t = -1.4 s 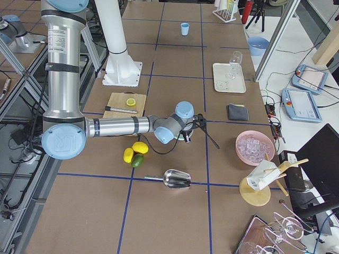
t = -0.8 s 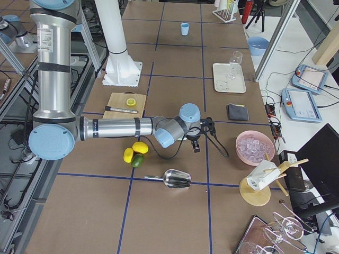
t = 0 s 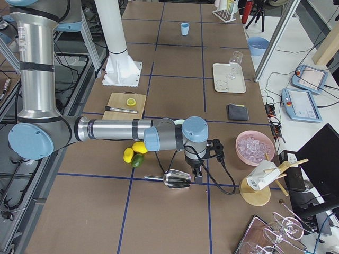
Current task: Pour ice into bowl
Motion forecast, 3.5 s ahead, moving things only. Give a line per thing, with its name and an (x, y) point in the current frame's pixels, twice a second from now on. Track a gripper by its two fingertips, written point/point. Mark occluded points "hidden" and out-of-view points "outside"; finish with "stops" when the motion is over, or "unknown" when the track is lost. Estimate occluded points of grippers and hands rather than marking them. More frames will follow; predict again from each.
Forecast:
robot's right gripper: (193, 161)/(197, 180) (188, 161)/(190, 180) (185, 160)/(187, 179) (185, 160)/(186, 179) (180, 163)/(181, 182) stops

